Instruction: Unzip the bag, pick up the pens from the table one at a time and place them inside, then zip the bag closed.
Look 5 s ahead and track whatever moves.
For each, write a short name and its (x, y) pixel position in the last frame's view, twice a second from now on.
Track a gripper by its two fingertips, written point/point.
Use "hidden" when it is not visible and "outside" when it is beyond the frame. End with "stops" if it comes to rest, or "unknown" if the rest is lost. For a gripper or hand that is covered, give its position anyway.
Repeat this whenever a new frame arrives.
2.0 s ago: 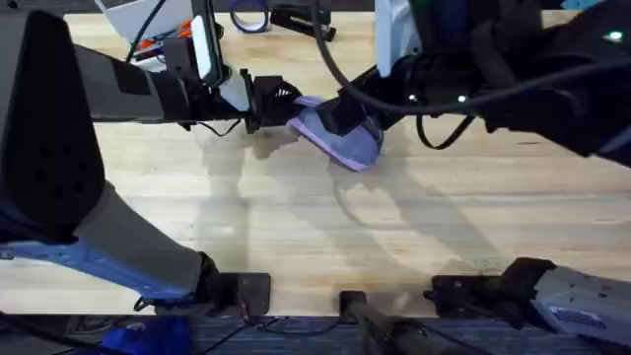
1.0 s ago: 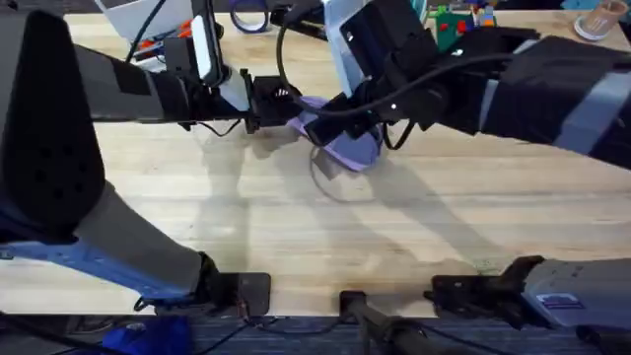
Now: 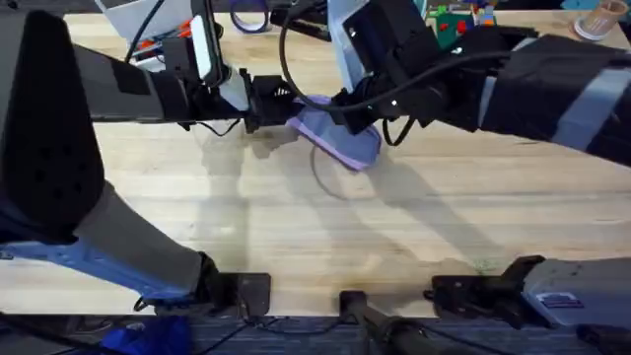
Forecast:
robot's right gripper: (340, 106)/(340, 106) (341, 105)/(341, 105) (346, 108)/(346, 108) (355, 117)/(355, 117) (376, 130)/(376, 130) (394, 143)/(394, 143) (399, 137)/(399, 137) (385, 148)/(412, 126) (374, 149)/(417, 116) (348, 107)/(397, 74) (343, 100)/(393, 67)

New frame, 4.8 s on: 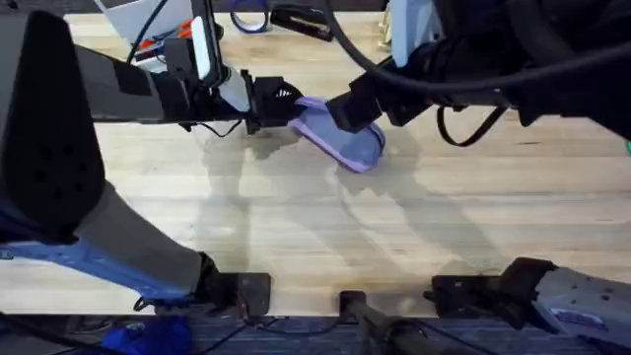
robot's right gripper: (343, 100)/(394, 67) (341, 97)/(393, 66) (326, 110)/(368, 75) (320, 127)/(350, 95) (320, 131)/(342, 106) (332, 118)/(336, 113) (333, 113)/(333, 112) (334, 107)/(334, 107) (337, 107)/(338, 106) (341, 111)/(342, 111) (358, 131)/(358, 130)

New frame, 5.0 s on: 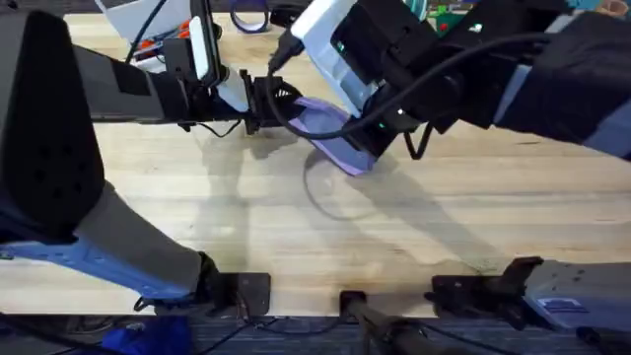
robot's left gripper: (304, 101)/(304, 102) (304, 101)/(304, 102) (304, 101)/(304, 102) (304, 102)/(304, 102) (304, 102)/(304, 102) (304, 103)/(304, 103) (301, 102)/(301, 102) (299, 100)/(299, 100) (299, 100)/(299, 100) (299, 100)/(299, 101) (297, 80)/(307, 121)
robot's right gripper: (358, 131)/(358, 130) (381, 153)/(381, 153) (387, 156)/(387, 156) (376, 166)/(377, 166) (372, 168)/(372, 168) (370, 166)/(371, 166) (370, 161)/(370, 161) (363, 159)/(401, 148) (371, 117)/(418, 105) (376, 104)/(426, 92) (376, 104)/(426, 92)

